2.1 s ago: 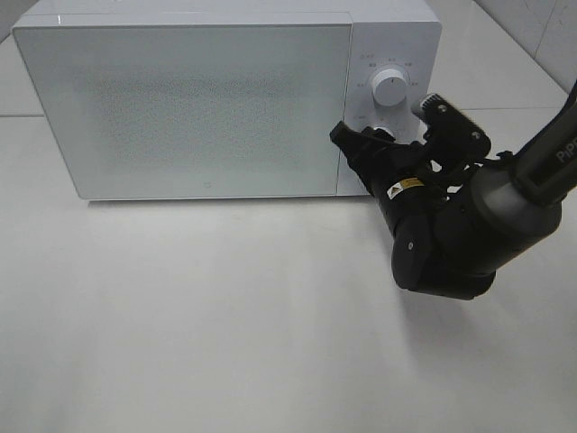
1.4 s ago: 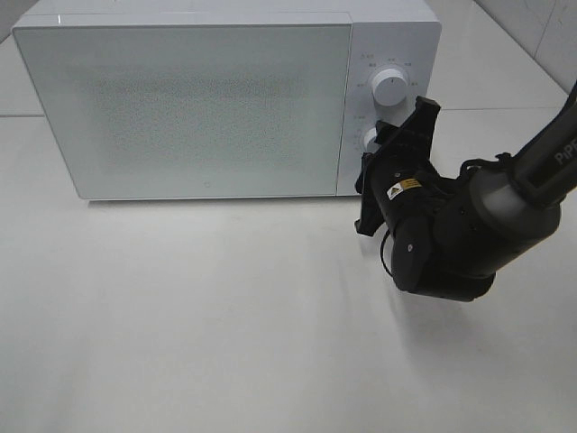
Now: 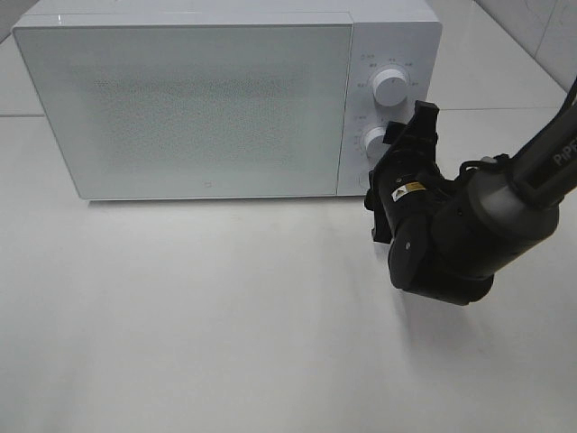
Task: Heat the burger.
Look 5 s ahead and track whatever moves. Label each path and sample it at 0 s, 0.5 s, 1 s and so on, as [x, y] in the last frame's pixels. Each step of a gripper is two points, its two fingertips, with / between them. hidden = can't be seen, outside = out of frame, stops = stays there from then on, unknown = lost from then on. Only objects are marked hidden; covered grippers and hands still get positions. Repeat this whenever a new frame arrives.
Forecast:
black robot gripper: [393, 130]/[382, 161] [386, 118]/[380, 167] [375, 126]/[370, 166] [388, 162]/[393, 166] [418, 209]/[441, 171] outside outside outside outside outside outside

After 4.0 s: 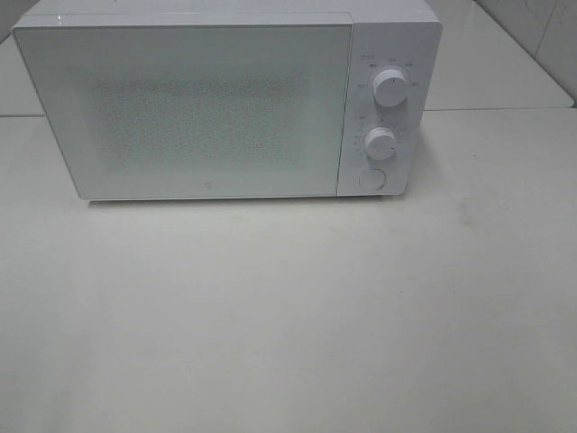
black robot gripper: outside outside outside outside [537, 96]/[543, 82] [489, 155]/[494, 122] [387, 209]/[400, 169] [361, 222]/[379, 184] [408, 199]/[415, 200] [410, 191]/[412, 206] [385, 189]/[387, 202]

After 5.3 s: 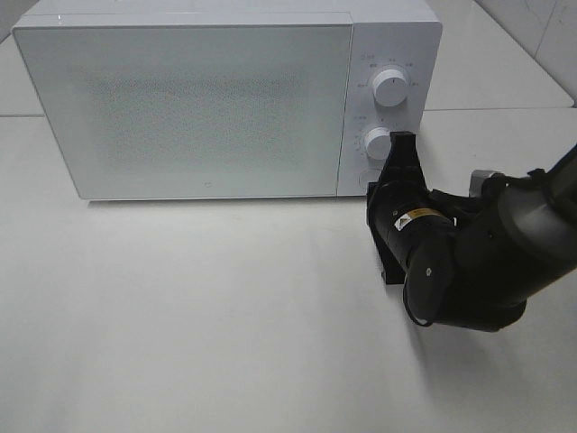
white microwave door: [193, 112] [193, 112] [193, 112] [193, 112] [193, 112] [193, 112] [193, 112] [190, 119] [185, 132] [179, 145] [156, 169]
black robot gripper: [374, 187]/[375, 198] [373, 184]/[373, 194] [371, 181]/[371, 189] [371, 177]/[371, 185] [370, 176]/[370, 185] stops

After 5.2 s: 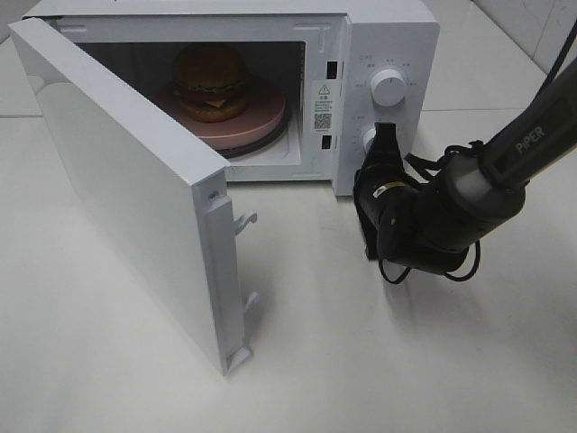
black robot gripper: [367, 173]/[367, 182] [367, 173]/[367, 182] [368, 174]/[368, 183] [347, 181]/[348, 191] [368, 201]/[371, 210] [364, 212]/[369, 219] [373, 243]/[380, 242] [393, 262]/[400, 254] [383, 241]/[407, 226] [386, 198]/[415, 184] [337, 189]/[366, 176]

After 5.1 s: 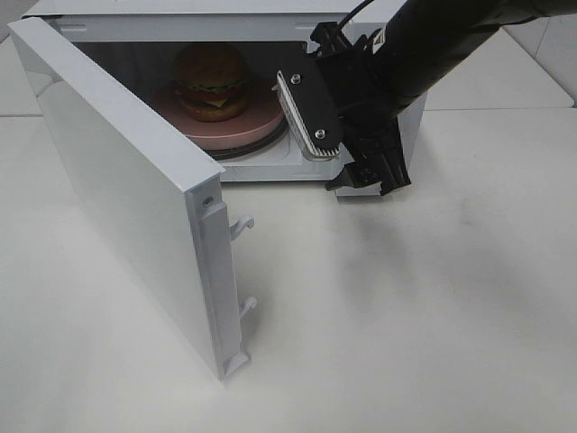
pink plate: [218, 112] [218, 112] [218, 112] [218, 112] [218, 112] [218, 112] [217, 111] [213, 108] [214, 111] [207, 111] [205, 111]
black robot gripper: [327, 188]/[356, 174] [298, 170]/[325, 159] [280, 175]/[302, 163] [258, 170]/[278, 157] [243, 159]/[257, 146] [230, 160]/[242, 143] [210, 157]/[221, 138] [193, 149]/[203, 131] [193, 148]/[201, 134] [192, 146]/[197, 137] [192, 144]/[196, 138]

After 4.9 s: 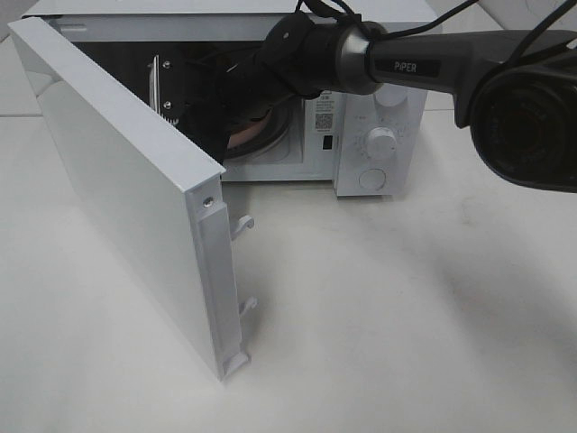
burger: [202, 81] [200, 81] [199, 80] [197, 80] [194, 82] [197, 83] [212, 83] [206, 87] [171, 93] [165, 99] [170, 101]
pink plate: [206, 111] [205, 111] [204, 111] [203, 111] [201, 112] [205, 114] [221, 115] [216, 119] [182, 124] [176, 130] [179, 133]
black robot gripper: [192, 144]/[196, 138] [192, 145]/[196, 138] [192, 145]/[196, 139] [193, 146]/[196, 139] [195, 147]/[199, 140] [199, 149]/[203, 142] [205, 150]/[208, 143] [207, 157]/[211, 150] [207, 166]/[211, 159] [209, 171]/[213, 164] [220, 177]/[222, 168]

